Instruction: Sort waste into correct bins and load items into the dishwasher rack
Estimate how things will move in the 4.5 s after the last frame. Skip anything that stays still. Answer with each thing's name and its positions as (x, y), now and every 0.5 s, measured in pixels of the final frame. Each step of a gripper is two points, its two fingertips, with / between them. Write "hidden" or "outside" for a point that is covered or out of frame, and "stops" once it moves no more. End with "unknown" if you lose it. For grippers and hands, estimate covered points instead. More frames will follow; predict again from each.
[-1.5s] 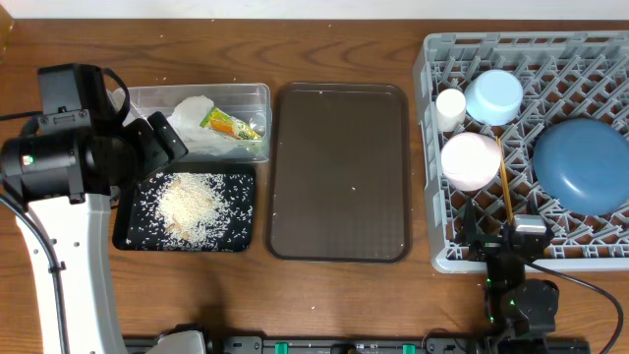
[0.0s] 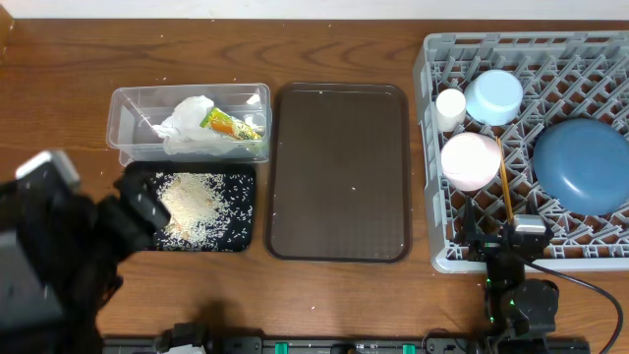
robot's left gripper: (86, 209)/(147, 176) (115, 219)/(167, 191) (149, 189)/(191, 179) (167, 196)/(207, 191) (181, 199)/(232, 205) (169, 201)/(223, 203) stops

